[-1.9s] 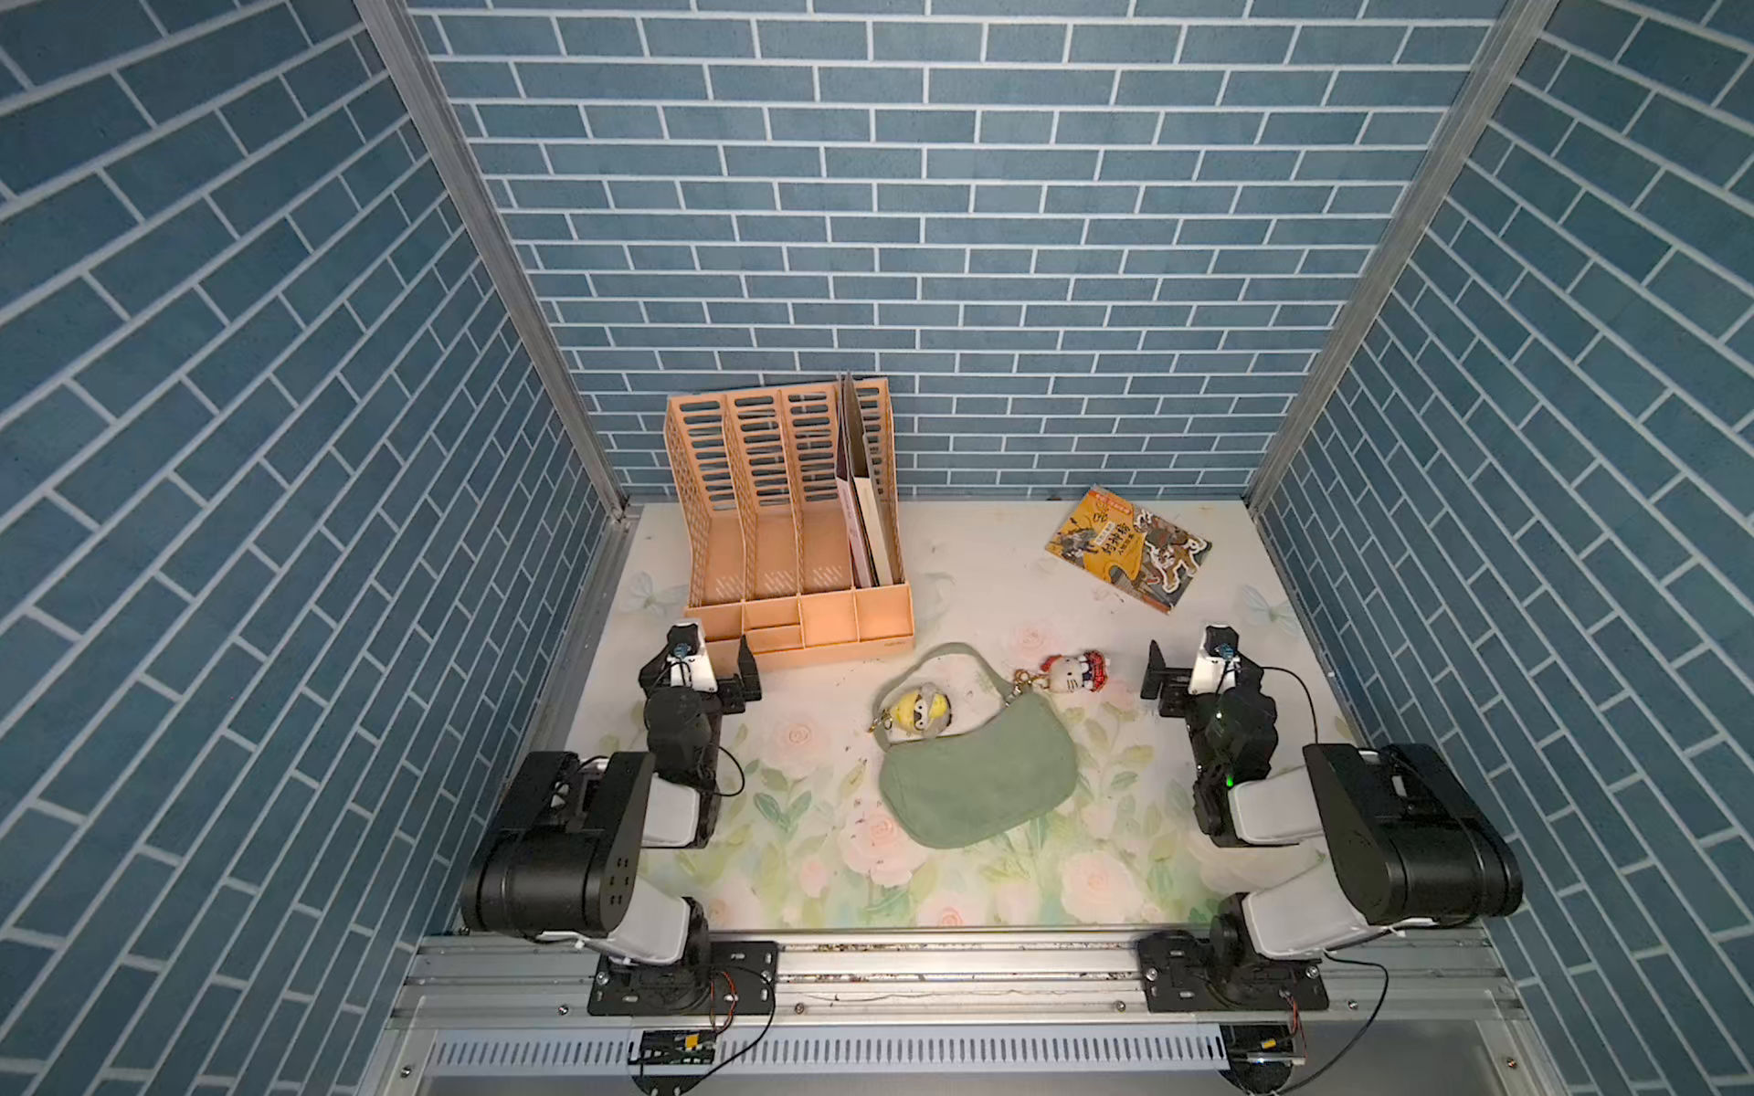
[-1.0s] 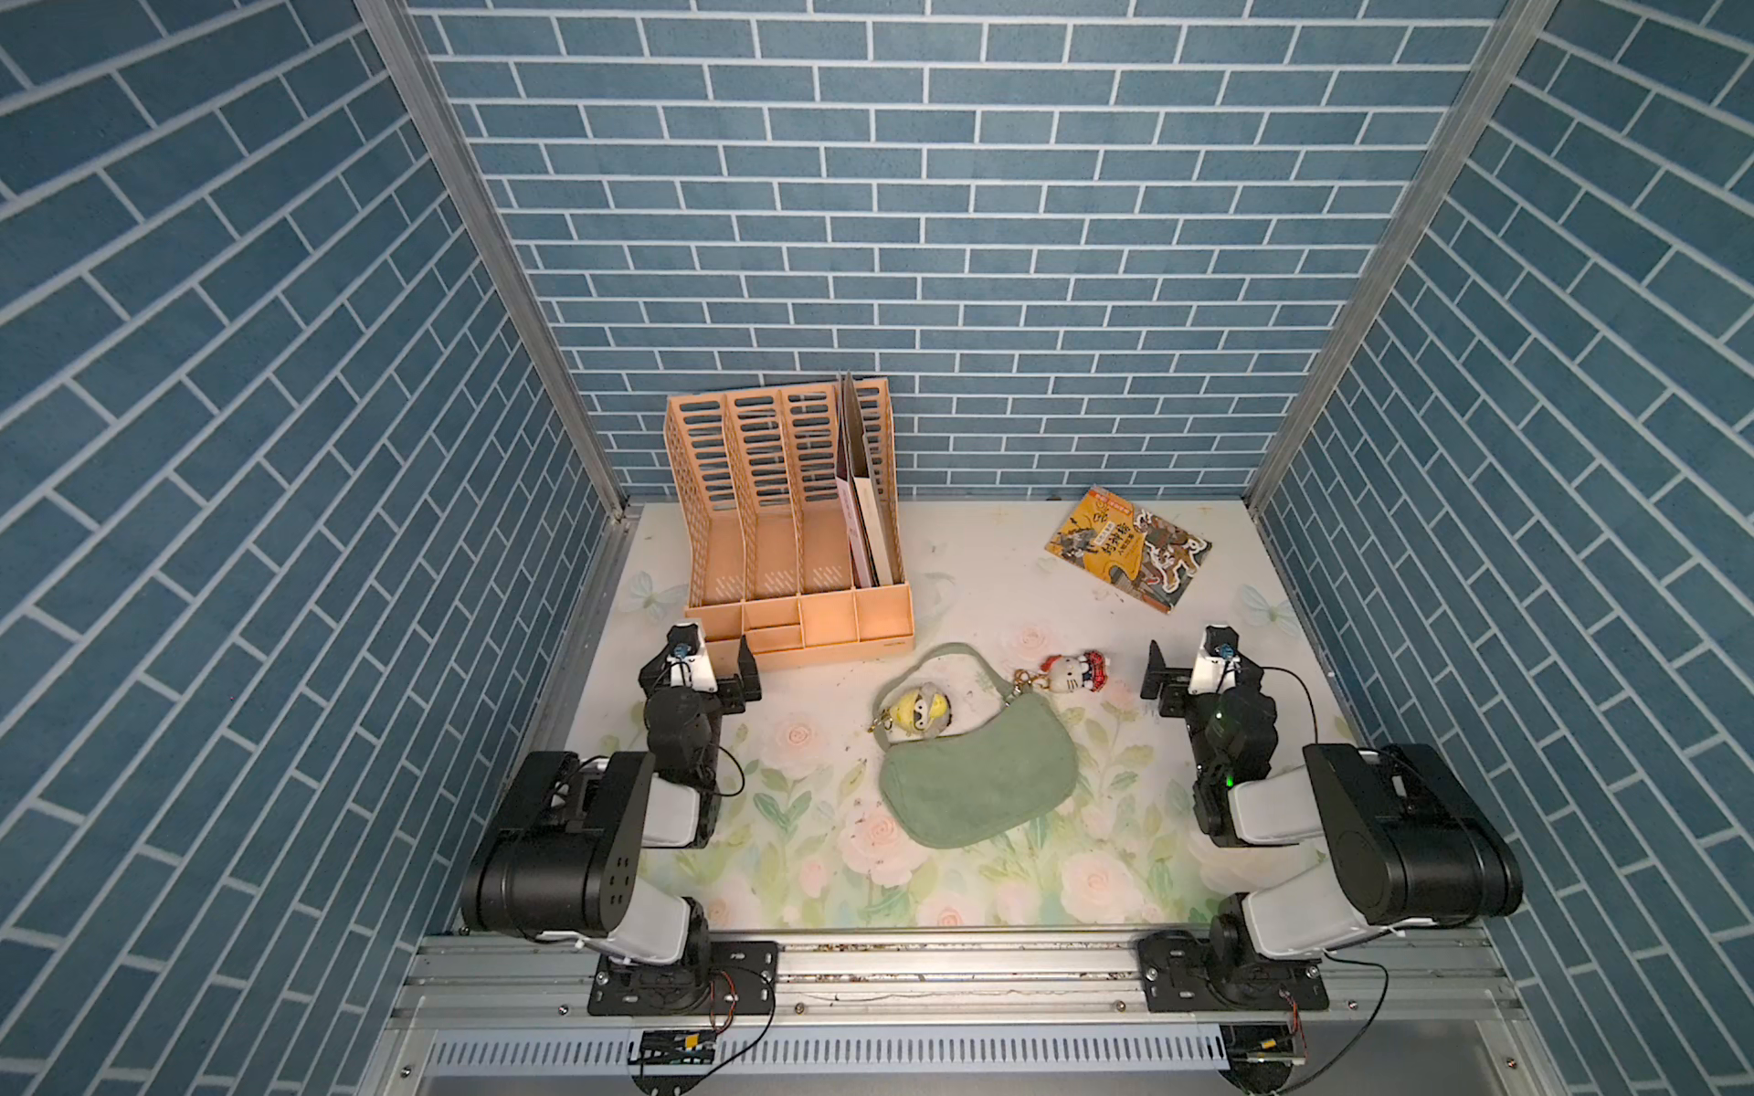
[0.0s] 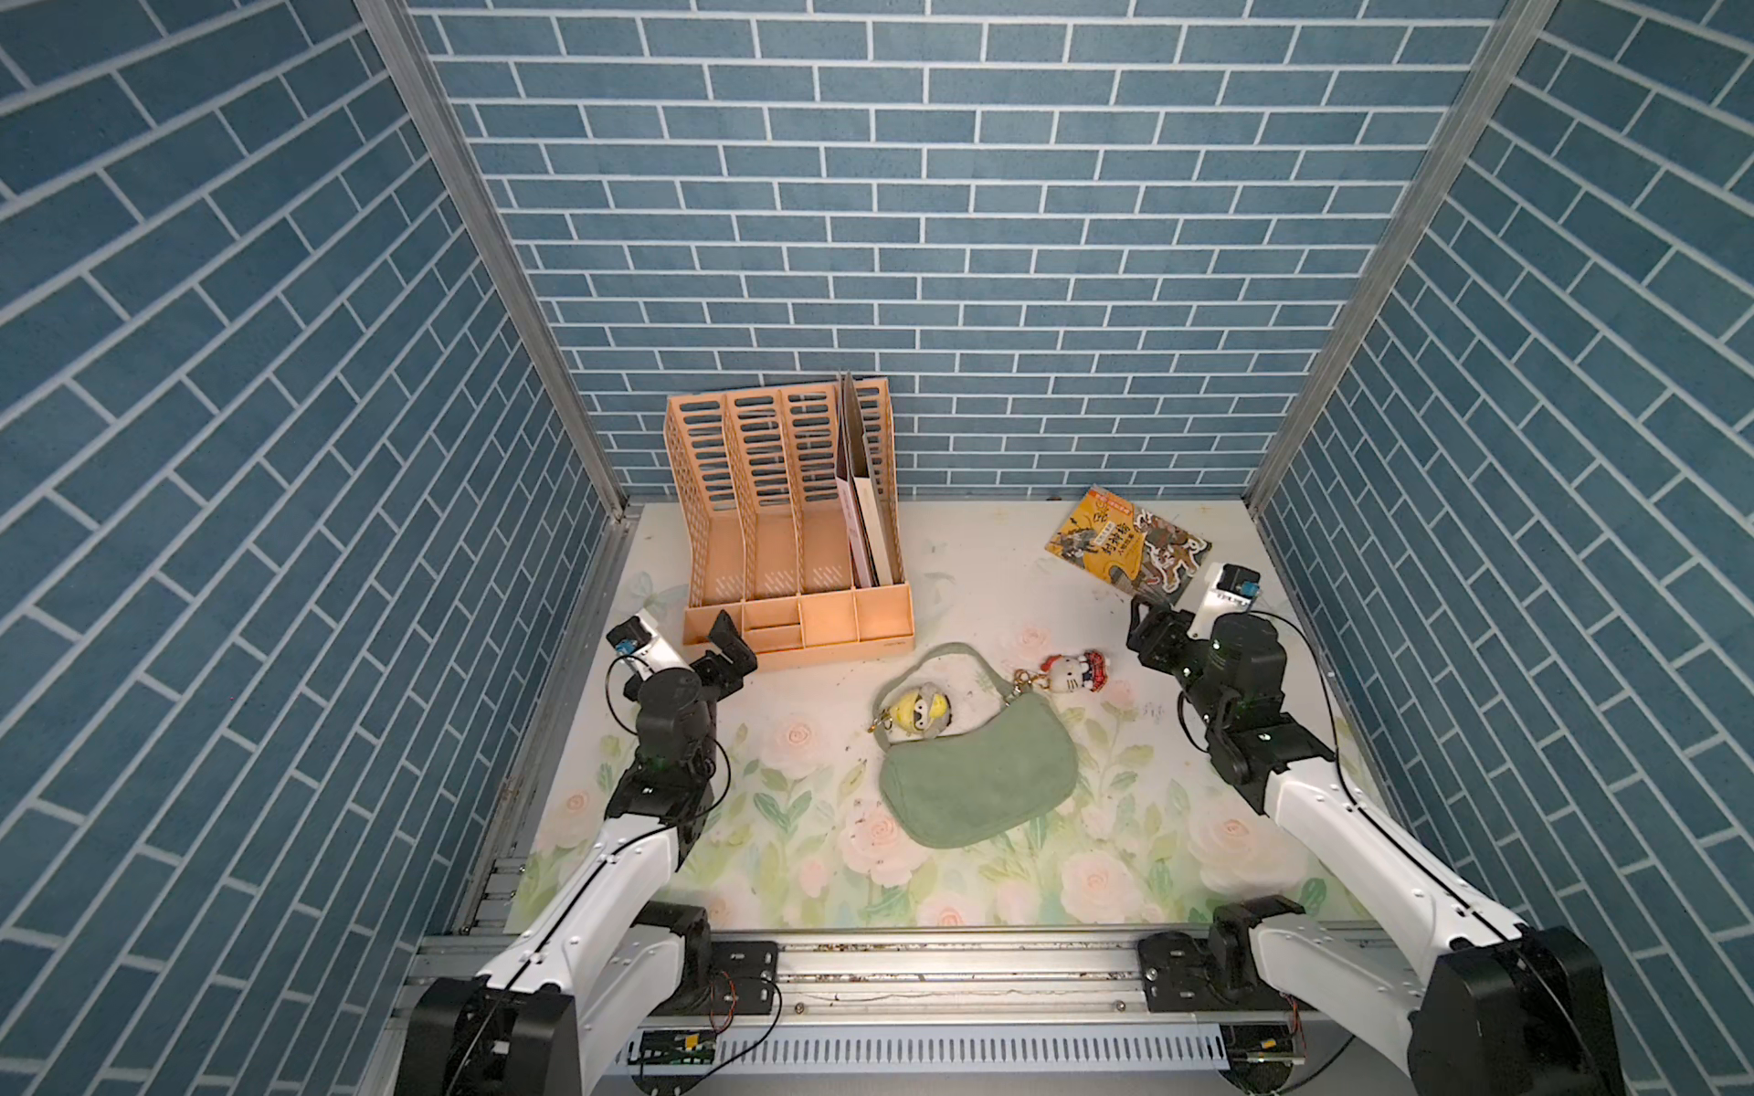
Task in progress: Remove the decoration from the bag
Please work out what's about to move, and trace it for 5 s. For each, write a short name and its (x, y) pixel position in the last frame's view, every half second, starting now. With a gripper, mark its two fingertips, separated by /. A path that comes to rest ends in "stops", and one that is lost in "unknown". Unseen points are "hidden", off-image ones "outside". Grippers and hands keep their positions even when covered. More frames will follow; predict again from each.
robot's left gripper: (665, 649)/(726, 615) (727, 628)/(791, 603) (807, 663)/(868, 650) (827, 686)/(884, 674) (845, 694)/(884, 684) (850, 703)/(883, 696) (872, 693)/(873, 693) (901, 619)/(903, 619) (947, 615)/(948, 616) (980, 626)/(980, 627) (988, 628)/(989, 630)
robot's right gripper: (1134, 599)/(1177, 614) (1036, 620)/(1075, 625) (1017, 672)/(1040, 672) (983, 650)/(1008, 645) (905, 698)/(937, 686) (913, 704)/(942, 693) (923, 702)/(952, 691) (942, 654)/(968, 638) (944, 685)/(958, 654) (950, 706)/(959, 662) (941, 695)/(944, 649)

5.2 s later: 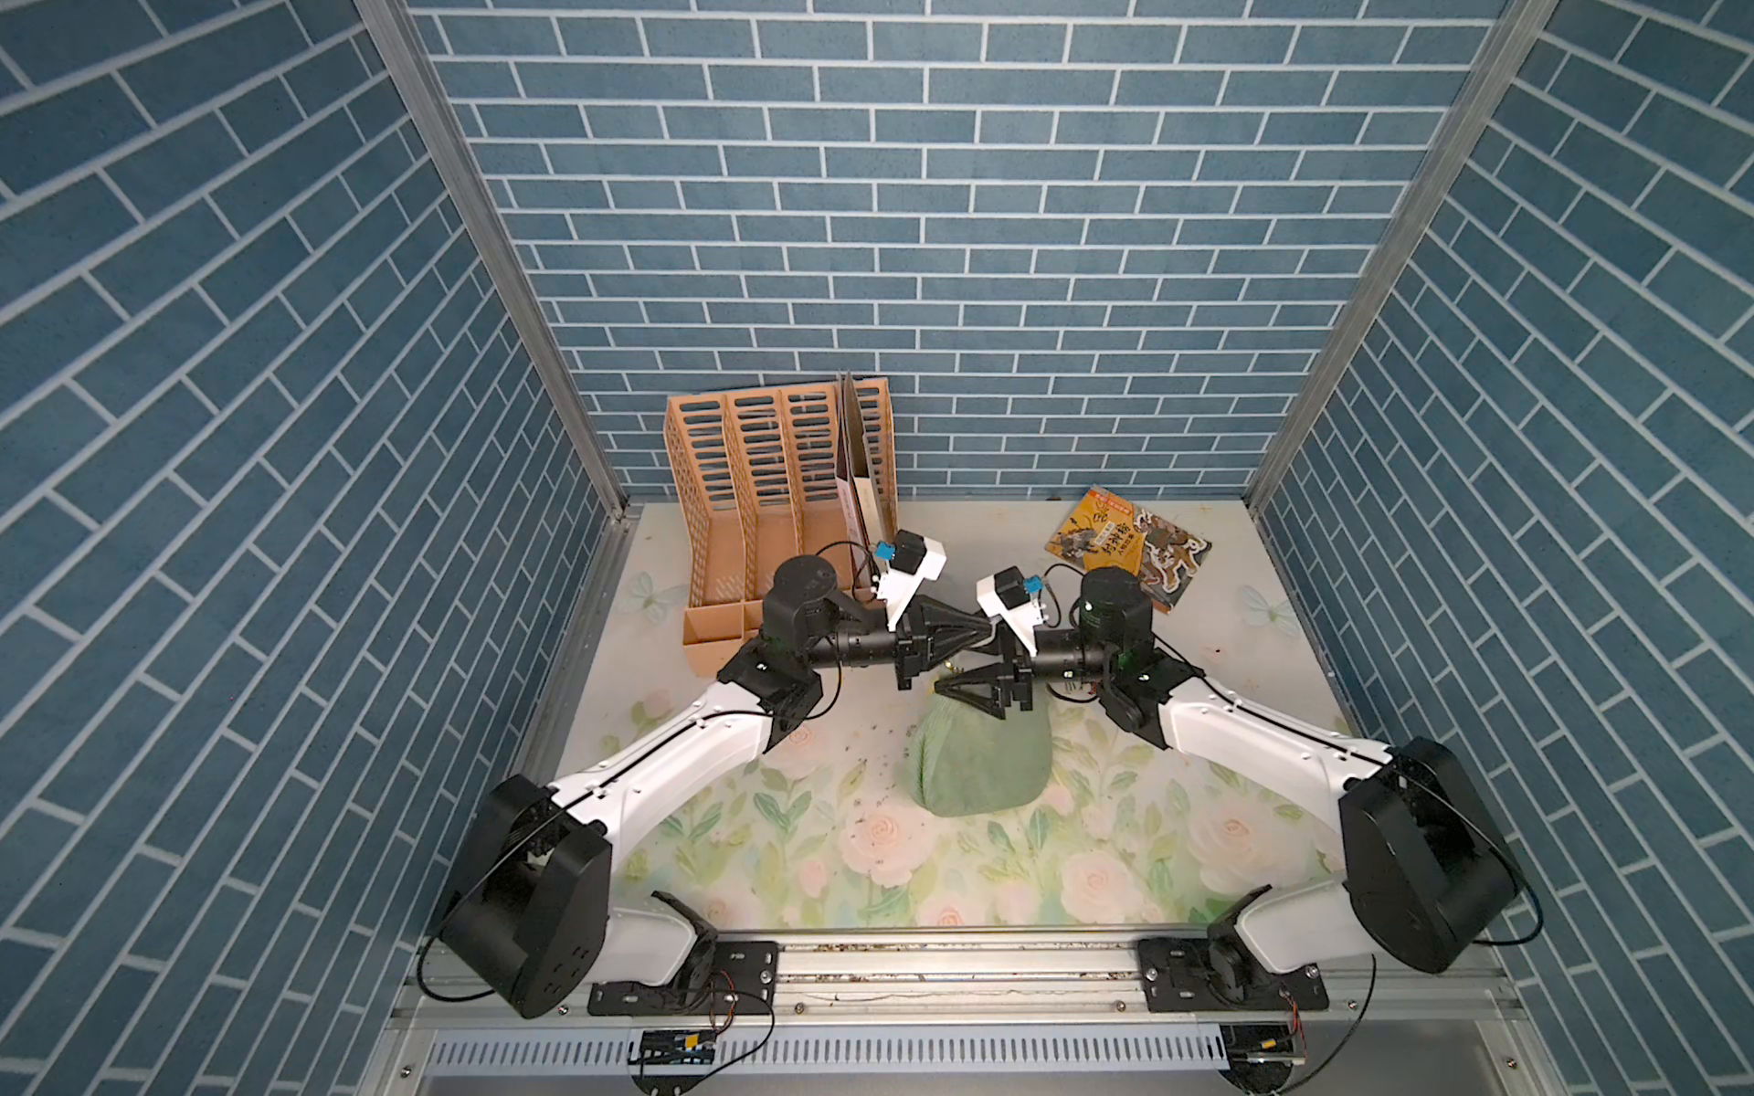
robot's left gripper: (990, 628)/(990, 629) (983, 621)/(984, 623) (977, 615)/(978, 617) (975, 612)/(976, 614) (967, 595)/(976, 608) (924, 624)/(951, 655) (933, 638)/(957, 669) (955, 651)/(955, 652) (946, 653)/(947, 655) stops
robot's right gripper: (935, 687)/(936, 641) (939, 689)/(936, 660) (945, 681)/(945, 664) (945, 671)/(947, 663) (951, 653)/(954, 648) stops

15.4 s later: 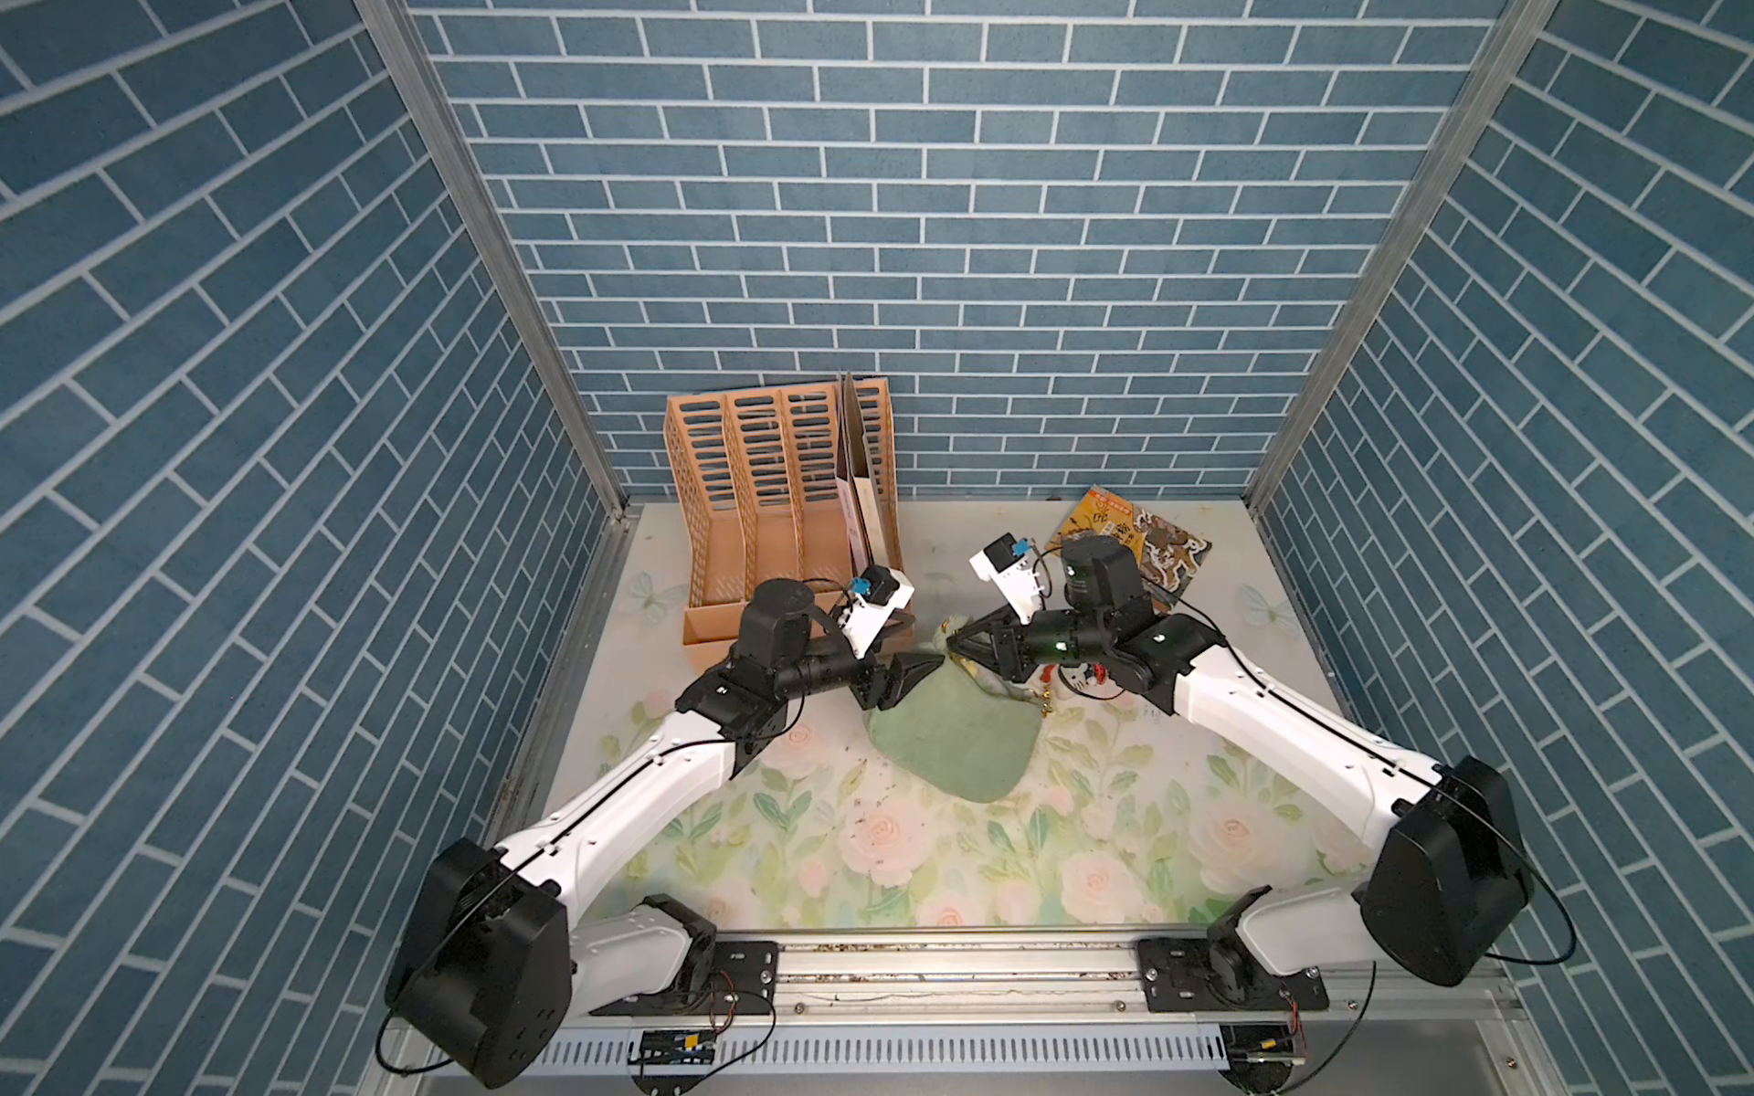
green shoulder bag: (956, 721) (959, 722) (962, 723) (962, 720) (964, 725) (972, 761) (975, 777) stops
red and white figure keychain: (1074, 677) (1074, 677) (1073, 677) (1068, 680) (1062, 686) (1057, 705) stops
robot's left gripper: (915, 622)/(942, 660) (929, 636)/(947, 666) (940, 655)/(944, 661) (963, 667)/(966, 674) (929, 636)/(933, 641) (919, 668)/(924, 671) (909, 687)/(940, 701) (944, 603)/(972, 621) (945, 634)/(961, 645) stops

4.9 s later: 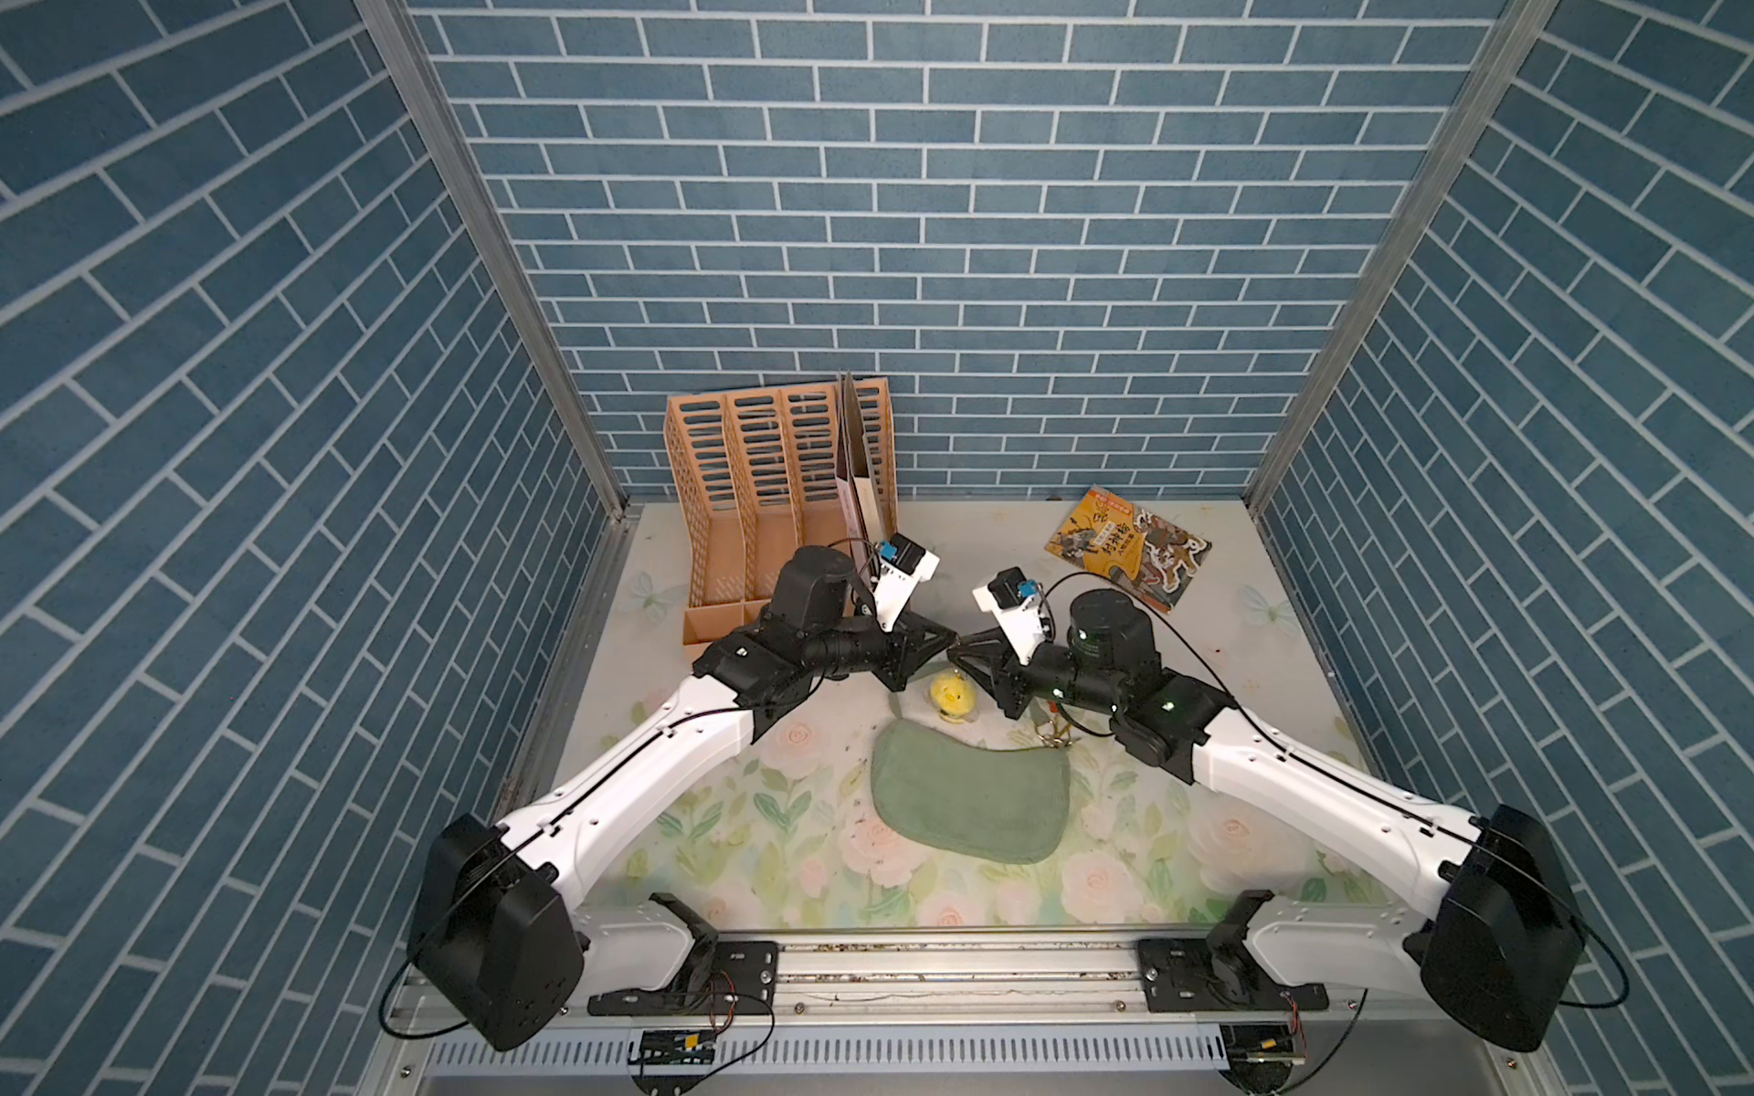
yellow plush charm: (951, 693) (952, 697) (953, 701) (954, 704) (924, 732) (830, 751) (806, 734) (806, 734) (806, 734) hidden hidden
red and white figure keychain: (1055, 712) (1055, 712) (1055, 712) (1055, 712) (1055, 712) (1055, 712) (1055, 712) (1055, 712) (1055, 712) (1048, 695) (1039, 671)
robot's left gripper: (952, 635)/(955, 638) (953, 636)/(956, 638) (951, 634)/(953, 637) (942, 640)/(945, 642) (900, 671)/(903, 673) (808, 692)/(812, 692) (786, 669)/(803, 669) (770, 637)/(808, 636) (873, 621)/(913, 631) (926, 656)/(964, 674) (981, 692)/(1019, 714)
robot's right gripper: (947, 655)/(954, 647) (943, 655)/(954, 642) (939, 658)/(955, 637) (941, 650)/(962, 624) (964, 612)/(987, 592) (971, 615)/(997, 602) (1024, 644)/(1056, 643) (1025, 680)/(1054, 675) (1009, 689)/(1036, 681) (1011, 667)/(1013, 666) (1006, 610)/(1008, 609)

